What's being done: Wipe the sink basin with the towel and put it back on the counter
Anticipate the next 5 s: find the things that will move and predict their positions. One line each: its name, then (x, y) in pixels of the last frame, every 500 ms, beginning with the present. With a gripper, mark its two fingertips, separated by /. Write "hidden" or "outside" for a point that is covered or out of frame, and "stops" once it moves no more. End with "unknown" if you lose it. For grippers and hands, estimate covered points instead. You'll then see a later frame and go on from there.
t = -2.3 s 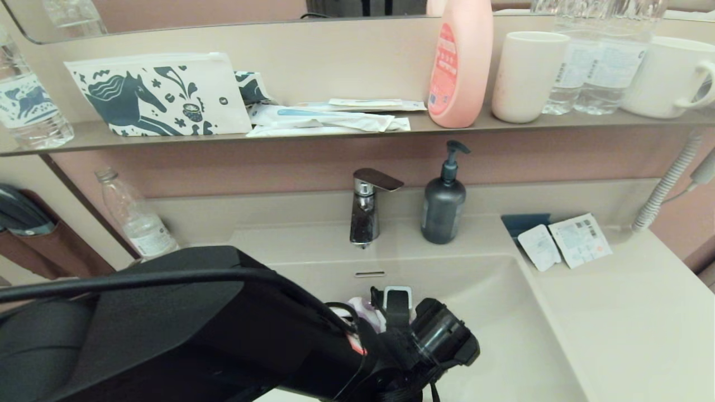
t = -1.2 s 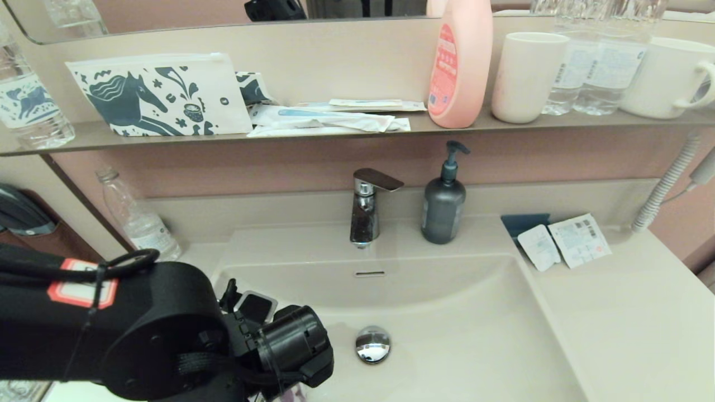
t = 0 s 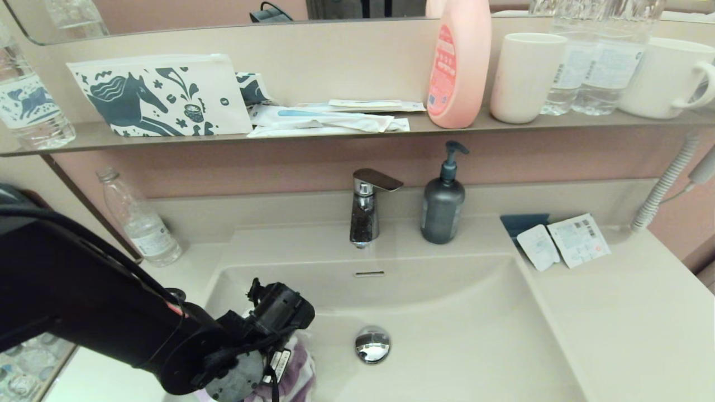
purple and white striped towel: (263, 373) (260, 344) (256, 334) (256, 332) (239, 327) (161, 330) (98, 348) (76, 365) (87, 361) (116, 366) (127, 363)
robot's left gripper: (250, 349)/(252, 350) (246, 322)/(247, 322) (238, 311)/(240, 311) (235, 318)/(237, 319) (234, 282)/(237, 283) (146, 301)/(149, 301) (21, 317)/(25, 317) (14, 375)/(17, 376) (53, 350)/(55, 350) (110, 372)/(112, 372) (142, 362)/(144, 362)

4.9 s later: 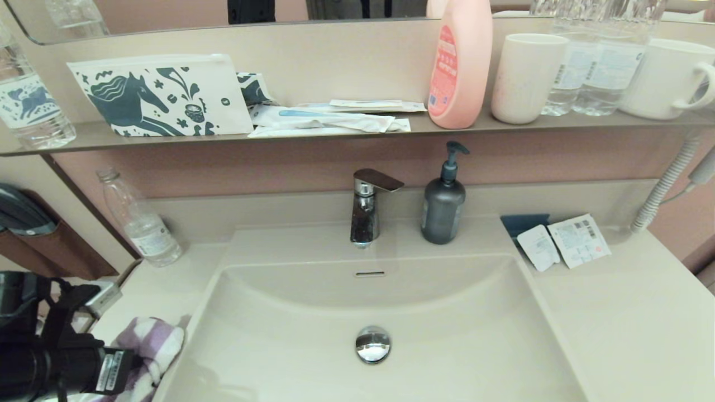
purple and white striped towel: (126, 364) (129, 358) (143, 339) (156, 318) (171, 294) (185, 277) (195, 265) (192, 266) (175, 289) (150, 330) (125, 367)
robot's left gripper: (140, 361)/(142, 361) (157, 349)/(159, 349) (175, 327)/(177, 327) (183, 317)/(184, 317) (197, 297)/(199, 297) (217, 282)/(218, 282) (227, 272)/(229, 272) (223, 271)/(224, 271) (203, 298)/(204, 298) (179, 338)/(181, 338) (140, 384)/(142, 384)

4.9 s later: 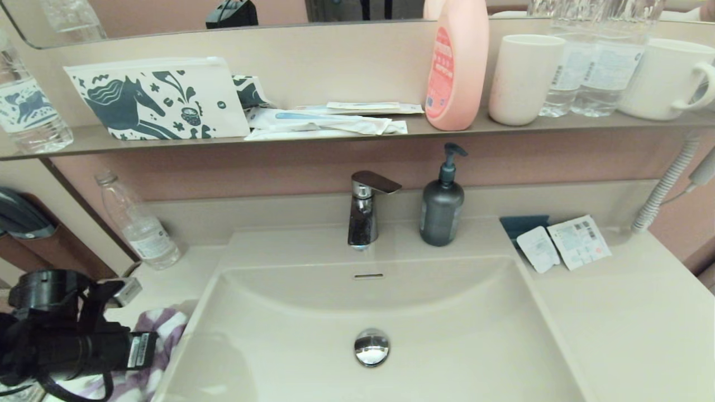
purple and white striped towel: (131, 361) (131, 351) (148, 317) (156, 313) (137, 352) (153, 338) (171, 308) (188, 276) (182, 286) (156, 330) (135, 362)
robot's left gripper: (151, 373)/(153, 373) (142, 363)/(143, 363) (182, 307)/(183, 307) (188, 317)/(190, 317) (173, 357)/(174, 357) (195, 336)/(197, 336) (226, 285)/(227, 285) (231, 262)/(232, 262) (224, 272)/(226, 272) (192, 334)/(193, 334) (170, 355)/(172, 355)

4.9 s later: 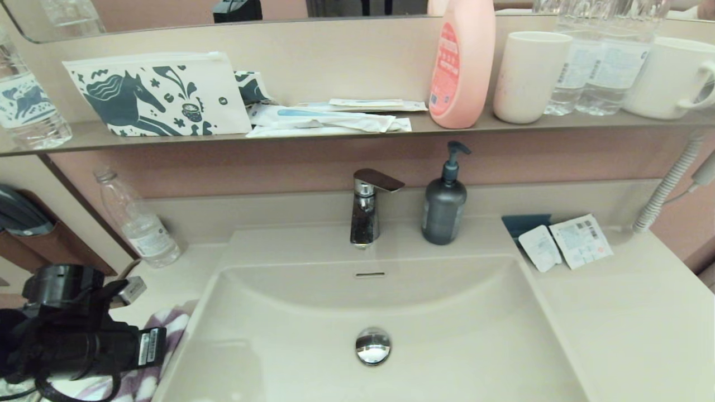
purple and white striped towel: (134, 363) (140, 354) (124, 355) (103, 358) (100, 375) (110, 380) stops
robot's left gripper: (171, 357)/(173, 357) (164, 333)/(166, 332) (166, 307)/(167, 306) (105, 340)/(107, 339) (66, 401)/(69, 400) outside/(85, 397) (10, 388)/(86, 373) (20, 378)/(47, 373) (91, 338)/(92, 338) (5, 379)/(7, 379) outside

